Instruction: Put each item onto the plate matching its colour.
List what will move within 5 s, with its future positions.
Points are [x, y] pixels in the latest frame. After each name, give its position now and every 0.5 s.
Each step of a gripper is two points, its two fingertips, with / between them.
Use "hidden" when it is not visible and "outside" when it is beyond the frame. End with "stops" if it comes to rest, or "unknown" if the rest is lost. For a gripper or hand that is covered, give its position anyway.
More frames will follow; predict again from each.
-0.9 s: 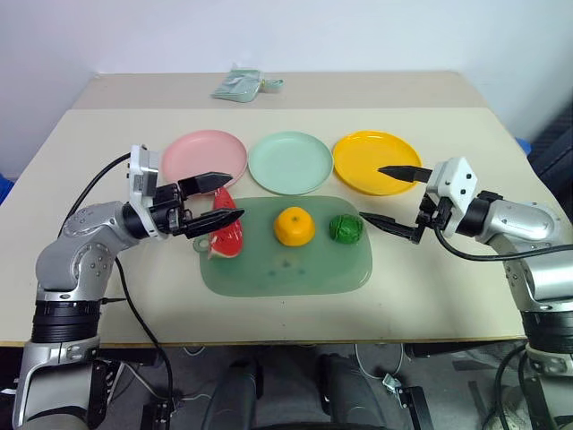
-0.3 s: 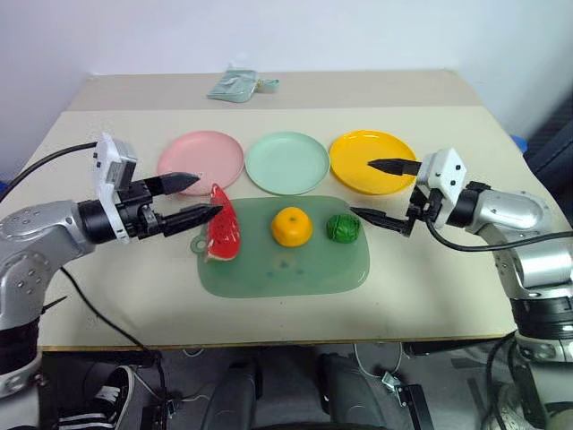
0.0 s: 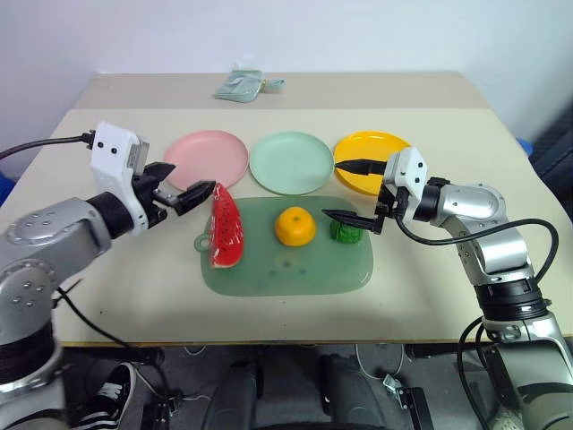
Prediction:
red watermelon slice: [227, 227] [227, 227] [227, 227] [226, 221] [196, 182] [191, 131] [216, 147] [208, 154] stops
orange fruit: [294, 227] [294, 227] [294, 227] [294, 227] [294, 227] [294, 227] [294, 227] [294, 227] [294, 227] [294, 227] [285, 211]
left gripper: [176, 166]/[216, 183] [190, 206]/[223, 203] [204, 213]/[236, 212] [218, 213]/[230, 213] [186, 177]/[201, 178] [180, 128]/[192, 126] [182, 128]/[215, 132] [198, 148]/[223, 173] [213, 200]/[224, 239] [197, 204]/[210, 247] [191, 198]/[209, 240]
right gripper: [335, 165]/[321, 211] [330, 165]/[320, 211] [329, 163]/[317, 210] [329, 163]/[317, 208] [328, 161]/[313, 206] [334, 139]/[312, 180] [334, 145]/[313, 186] [328, 156]/[311, 197] [313, 170]/[301, 213] [295, 193]/[282, 233] [289, 190]/[273, 223]

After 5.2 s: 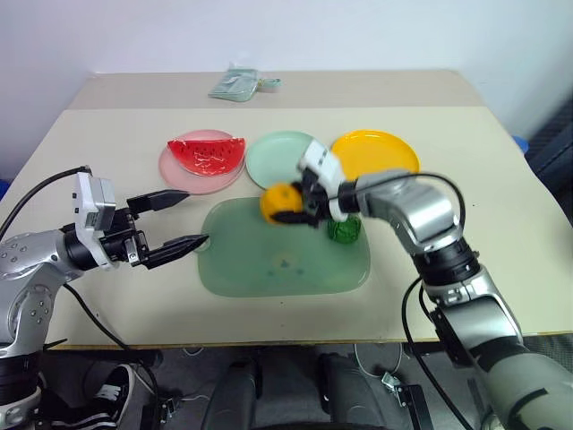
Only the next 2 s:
orange fruit: [281, 203] [372, 163] stops
left gripper: [190, 194]/[209, 236] [198, 180]/[217, 220] [197, 183]/[216, 223] [203, 204]/[217, 246] [200, 204]/[215, 246]
right gripper: [288, 186]/[270, 217] [369, 143]/[359, 161] [364, 120]/[338, 150] [333, 210]/[325, 245] [339, 212]/[325, 236]

